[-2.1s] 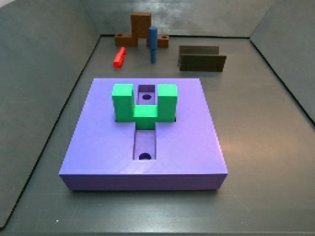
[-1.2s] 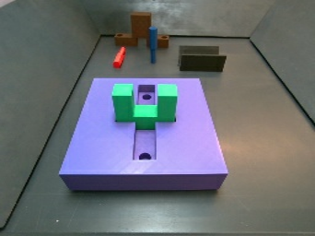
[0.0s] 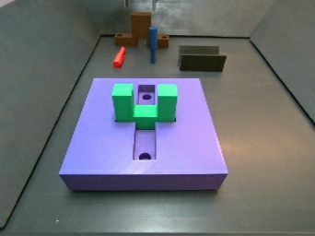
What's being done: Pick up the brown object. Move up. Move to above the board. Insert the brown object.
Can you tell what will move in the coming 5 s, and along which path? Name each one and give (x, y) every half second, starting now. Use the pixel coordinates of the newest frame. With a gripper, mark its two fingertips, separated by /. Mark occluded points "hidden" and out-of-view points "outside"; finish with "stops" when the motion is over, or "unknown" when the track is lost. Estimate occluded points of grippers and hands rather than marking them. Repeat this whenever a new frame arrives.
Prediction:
brown T-shaped block with two holes: (141, 32) (141, 32) (141, 32) (141, 32) (141, 32) (141, 31) (141, 31) (141, 31) (141, 31) (140, 23) (138, 0)
gripper: (153, 9)/(127, 7) (154, 13)/(128, 11) (156, 18)/(130, 16) (156, 25)/(131, 22) (155, 28)/(130, 26) (155, 29)/(130, 26) (147, 27)/(136, 26) (147, 27)/(135, 27) (146, 27)/(135, 27) (146, 17)/(134, 16) outside

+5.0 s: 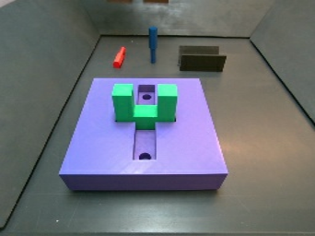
brown T-shaped block with two holes: (138, 0) hidden hidden hidden hidden (154, 5) (156, 21) (156, 33) (157, 47) (154, 70) (142, 82)
gripper: outside outside outside outside outside outside outside (164, 11)/(146, 7) (158, 28)/(149, 19) (151, 57)/(151, 45) (143, 66)/(145, 52)

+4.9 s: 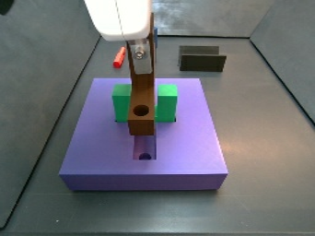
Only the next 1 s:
brown T-shaped block with two holes: (142, 80) (143, 91) (143, 105)
gripper: (143, 63)/(145, 49) (144, 76)/(145, 62) (144, 92)/(145, 78)

